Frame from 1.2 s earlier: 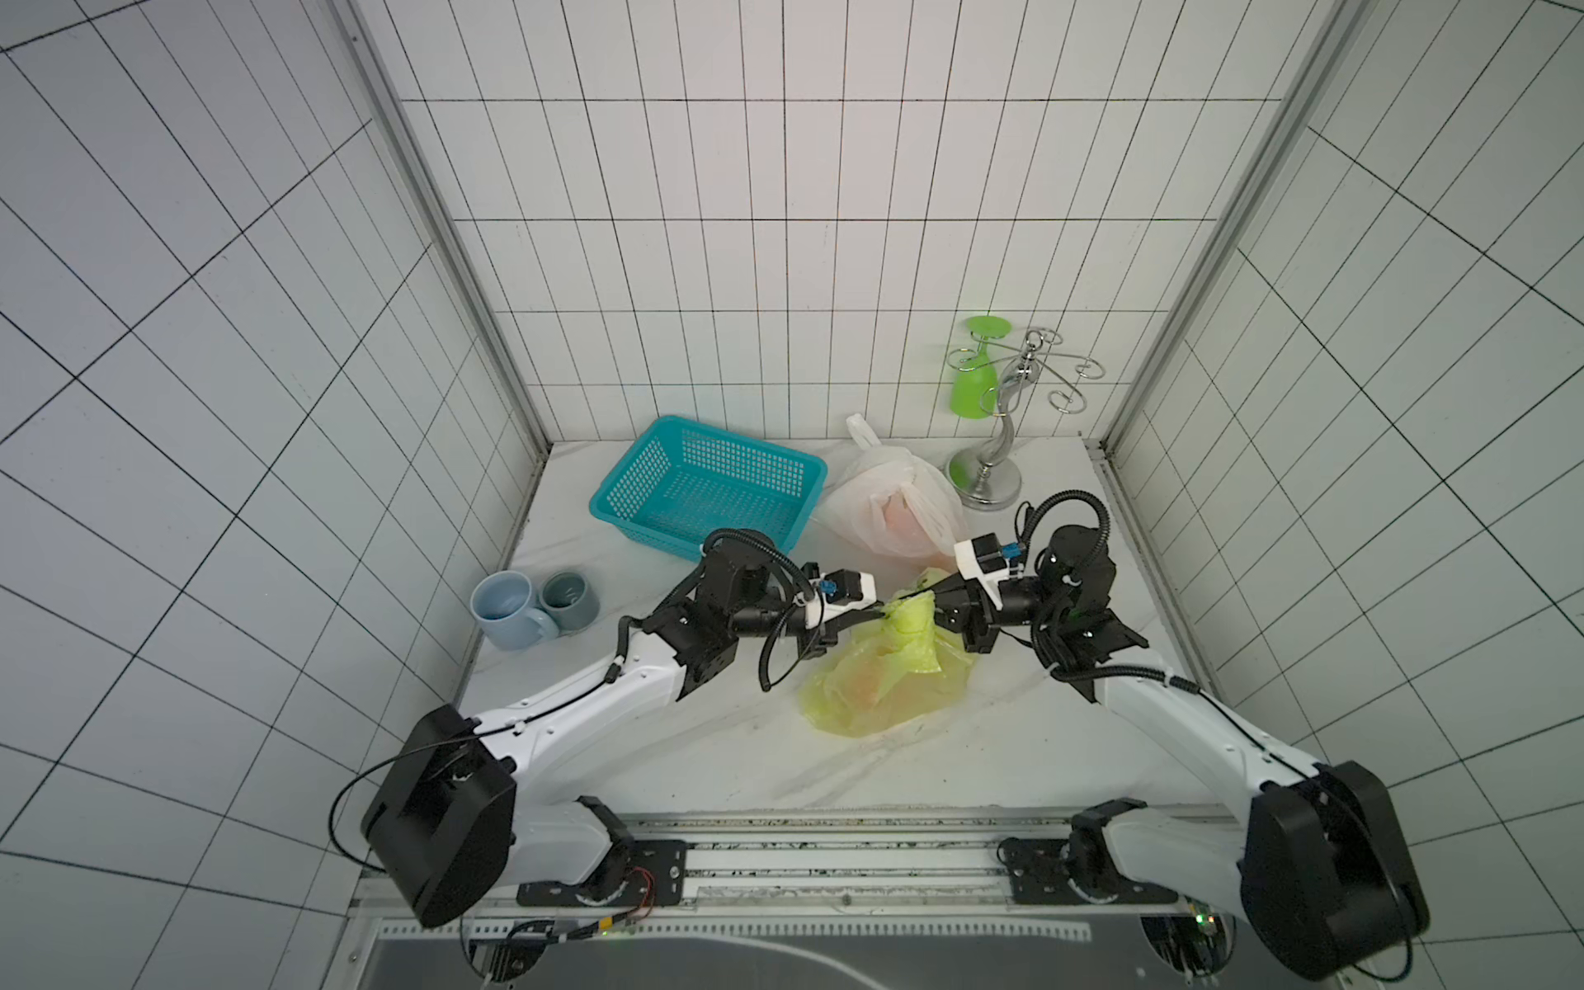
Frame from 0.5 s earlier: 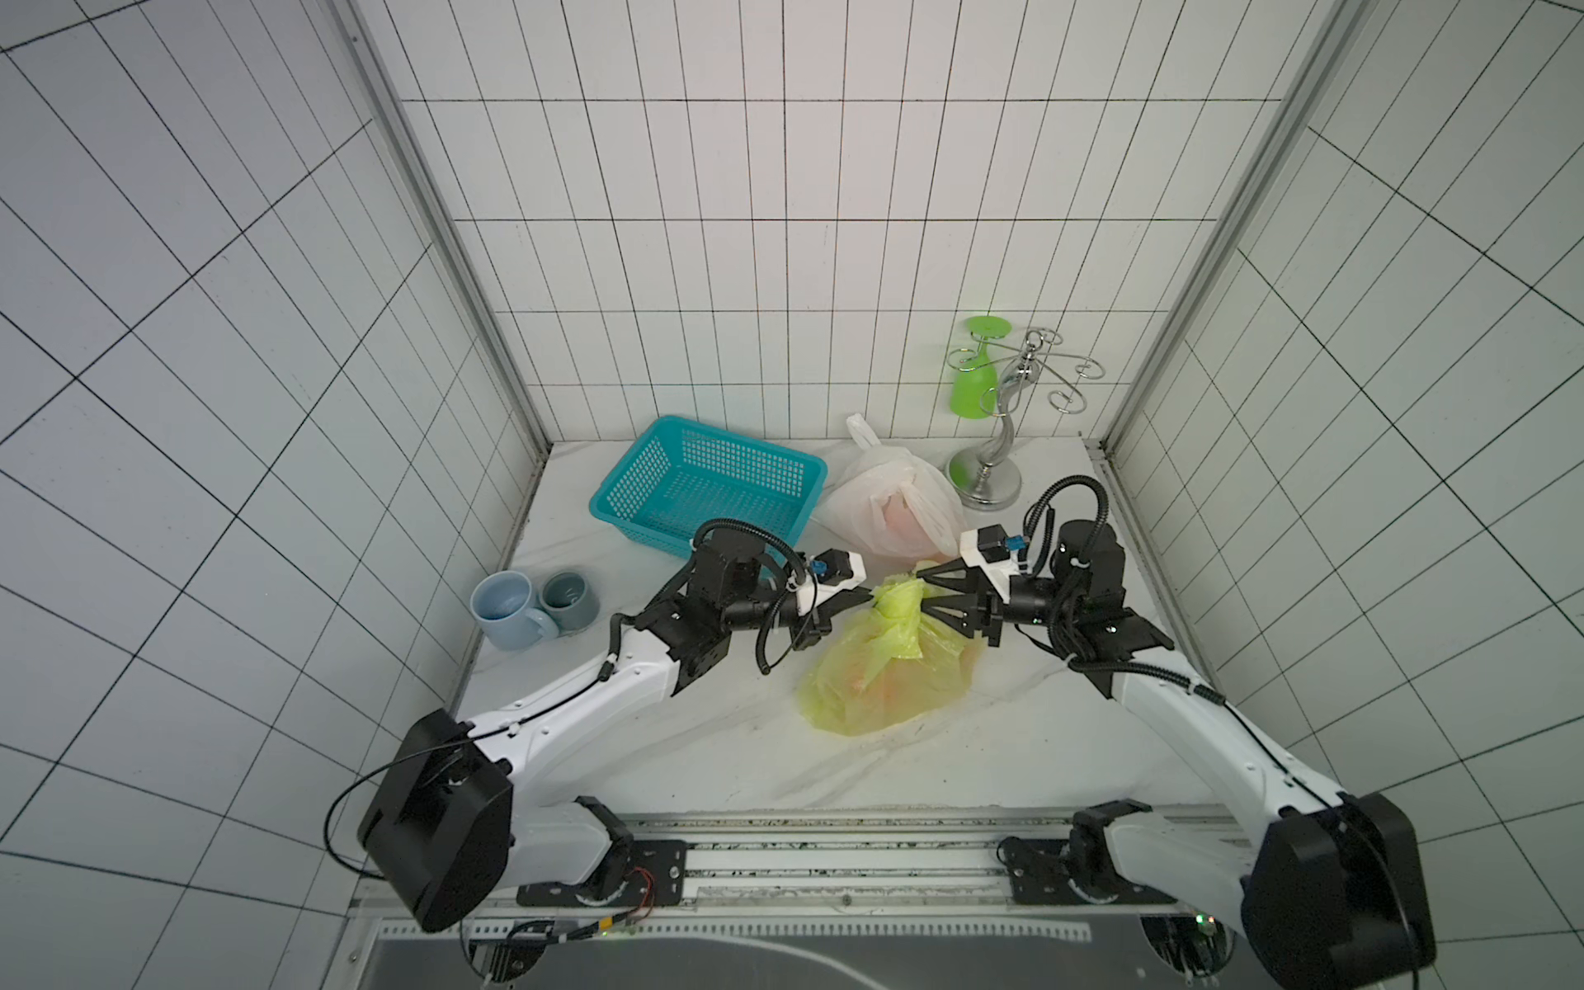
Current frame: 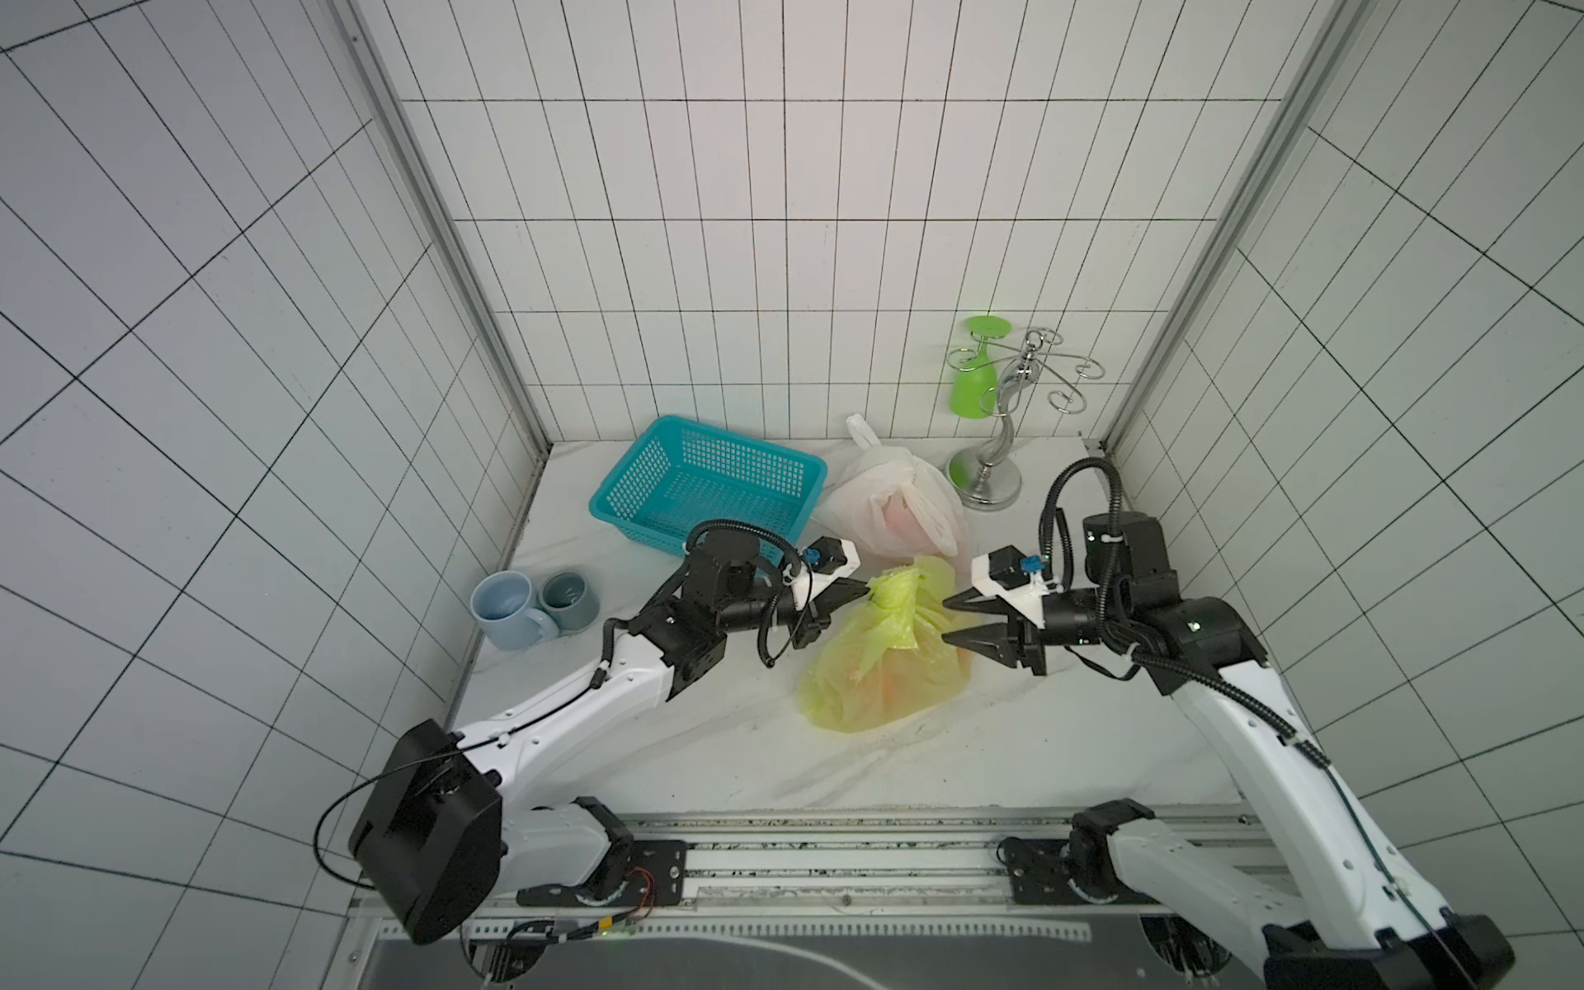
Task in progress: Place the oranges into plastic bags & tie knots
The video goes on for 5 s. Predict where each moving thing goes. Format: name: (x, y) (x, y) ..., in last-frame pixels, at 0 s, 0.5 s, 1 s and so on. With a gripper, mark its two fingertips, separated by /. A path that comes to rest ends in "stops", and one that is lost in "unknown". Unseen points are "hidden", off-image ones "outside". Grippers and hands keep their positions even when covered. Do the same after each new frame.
robot's left gripper: (867, 589)/(867, 589) (871, 595)/(871, 595) (872, 595)/(872, 595) (860, 585)/(860, 585) (846, 576)/(846, 576) (837, 571)/(837, 571) (848, 597)/(848, 597) stops
robot's right gripper: (942, 636)/(943, 606) (909, 667)/(905, 637) (900, 635)/(900, 621) (918, 631)/(918, 630) (935, 659)/(935, 658) (961, 669)/(961, 668) (957, 643)/(957, 641) (940, 655)/(944, 624) (944, 671)/(947, 635) (945, 701)/(943, 666) (919, 685)/(918, 648)

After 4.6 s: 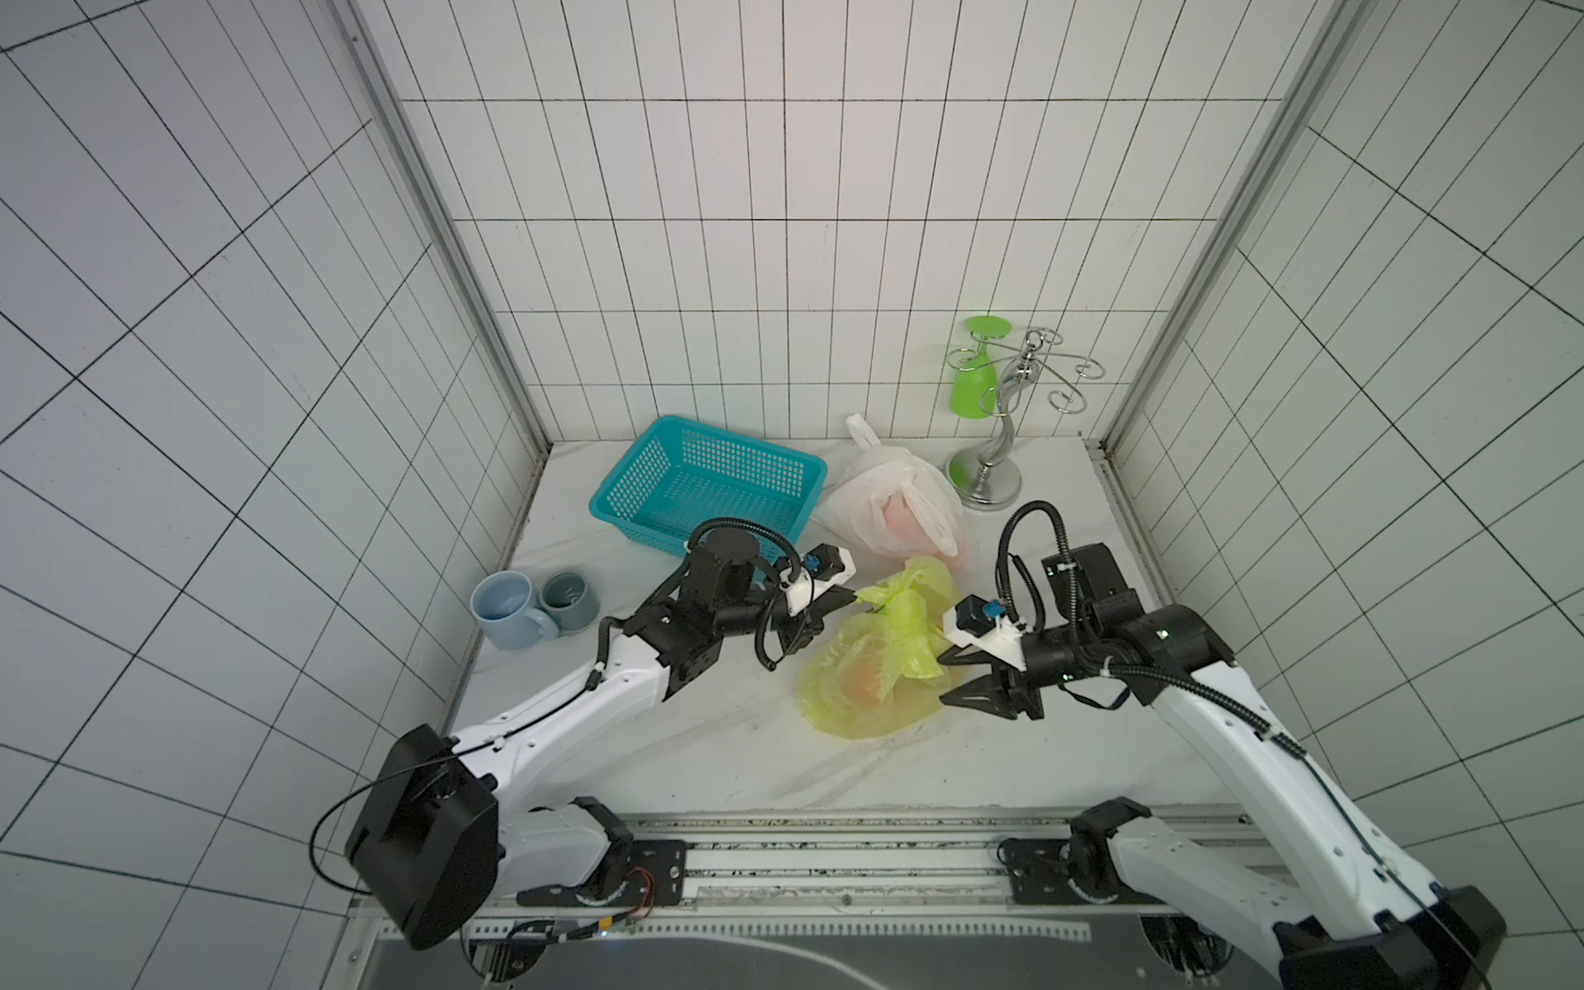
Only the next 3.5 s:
robot's left gripper: (854, 598)/(854, 598) (855, 597)/(855, 597) (842, 581)/(842, 581) (805, 544)/(805, 544) (742, 540)/(742, 540) (735, 528)/(765, 556) (585, 563)/(644, 560) (616, 563)/(672, 565)
robot's right gripper: (941, 700)/(938, 665) (918, 680)/(917, 648) (934, 648)/(934, 648) (967, 650)/(967, 650) (1010, 673)/(1011, 672) (995, 685)/(1020, 633) (1058, 562)/(1120, 555) (1024, 571)/(1082, 567)

